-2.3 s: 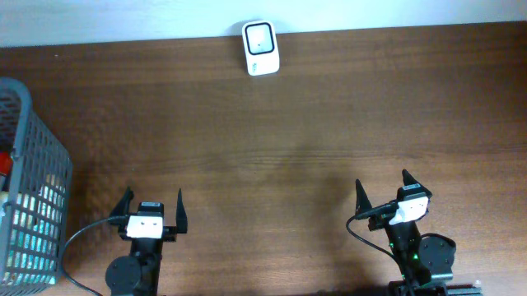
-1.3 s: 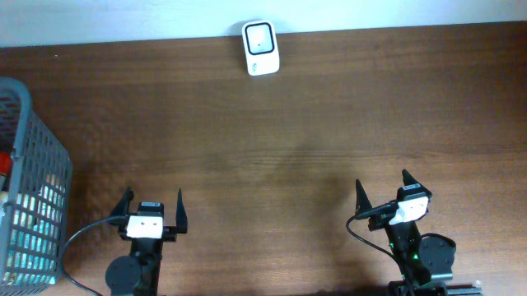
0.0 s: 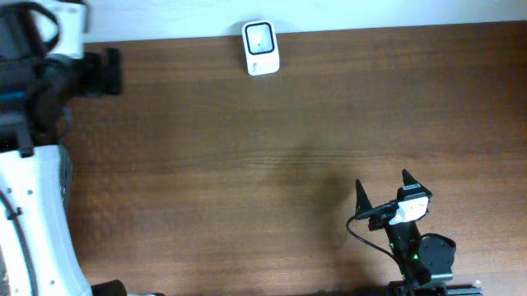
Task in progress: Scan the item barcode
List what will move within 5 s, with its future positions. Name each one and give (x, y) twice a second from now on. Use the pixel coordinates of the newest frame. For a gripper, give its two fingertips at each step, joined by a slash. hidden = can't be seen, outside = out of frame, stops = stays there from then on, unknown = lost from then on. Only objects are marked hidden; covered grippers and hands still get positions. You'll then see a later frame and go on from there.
orange spaghetti pack: hidden hidden (3, 164) (91, 114) (197, 99) (273, 155) (274, 160) stops
robot's left gripper: (77, 48)/(135, 57) outside outside outside (239, 83)/(243, 86) (278, 137)/(310, 131) outside/(8, 80) outside/(7, 210) (0, 230)/(0, 230) (141, 90)/(141, 90) (233, 148)/(266, 159)

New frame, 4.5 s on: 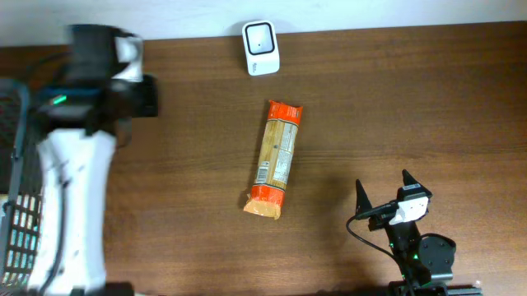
robot's left gripper: (141, 90)/(141, 90) (233, 148)/(266, 159) outside outside/(17, 183) (16, 215)/(17, 213) outside (184, 131)/(184, 131) (120, 75)/(162, 50) outside (22, 242)/(22, 241) (158, 72)/(158, 72)

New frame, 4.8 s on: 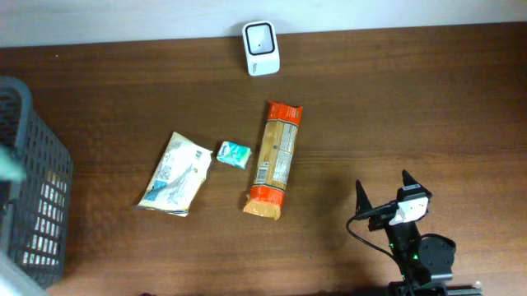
mint green wipes packet: (5, 164) (187, 160) (333, 157) (333, 157) (333, 157) (333, 157) (333, 157) (333, 157) (333, 157) (334, 157) (344, 158)
white tube with gold cap: hidden hidden hidden hidden hidden hidden hidden (2, 178) (40, 178) (204, 109) (284, 150)
robot's left gripper: outside (331, 115)/(331, 115) (304, 142)/(336, 150) outside/(51, 64) outside/(4, 158) (24, 206)/(49, 185) (19, 225)/(29, 215) (42, 204)/(58, 193) outside (232, 101)/(233, 101) (287, 146)/(323, 151)

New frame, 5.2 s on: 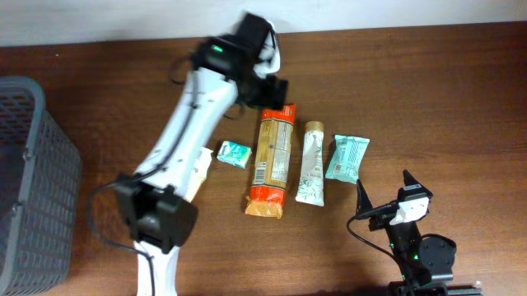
mint green wipes packet: (347, 159) (347, 159) (351, 162) (365, 173) (376, 187) (376, 185) (376, 168) (373, 163) (356, 152) (342, 122) hidden
robot's left gripper: (246, 98)/(286, 103) (122, 67)/(169, 59) stops
robot's right gripper: (360, 181)/(402, 171) (355, 143)/(396, 134) (345, 148)/(349, 146) (349, 154)/(360, 154) (358, 140)/(371, 139) (357, 206)/(357, 206) (373, 176)/(373, 176) (385, 169)/(402, 179) (360, 154)/(369, 157) (369, 113)/(370, 113) (311, 54)/(311, 54)

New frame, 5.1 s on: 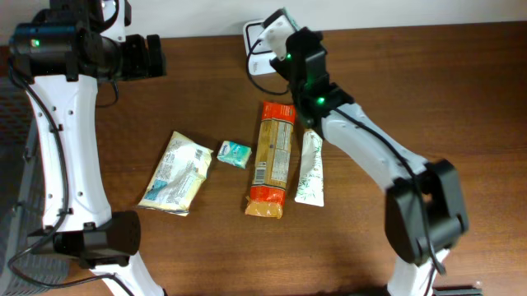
mint green wipes packet: hidden (272, 23) (277, 8) (404, 119) (438, 146) stops
white tube with gold cap: (311, 164) (311, 164) (311, 164) (311, 164) (311, 164) (318, 163) (312, 155) (317, 157) (325, 162) (314, 109) (298, 43)
robot's right gripper: (289, 30)/(290, 30) (274, 24)/(275, 24) (293, 7)/(294, 7) (442, 134)/(443, 135) (284, 148)/(316, 141) (301, 186)/(325, 178) (307, 158)/(307, 158) (343, 146)/(366, 149) (321, 170)/(328, 170) (336, 138)/(336, 138) (302, 51)/(303, 51)

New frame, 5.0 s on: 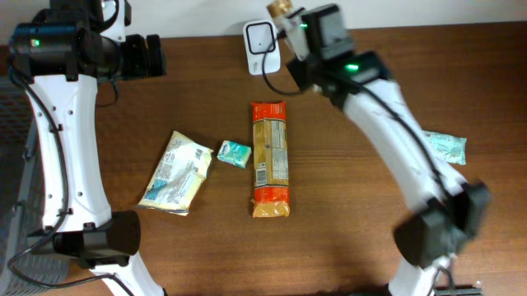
orange spaghetti pack: (270, 160) (270, 160) (270, 160) (270, 160) (270, 160) (270, 160) (292, 158) (307, 158) (312, 157) (307, 136) (293, 105)
white tube with gold cap: (298, 43) (307, 49) (315, 55) (375, 95) (433, 133) stops
robot's right gripper: (302, 51)/(303, 51) (289, 40)/(289, 40) (285, 61)/(285, 60) (430, 122)/(431, 123) (375, 123)/(397, 133) (265, 158)/(286, 160) (264, 151)/(265, 152) (317, 144)/(318, 143) (303, 150)/(328, 144) (302, 145)/(304, 144) (294, 77)/(294, 78)

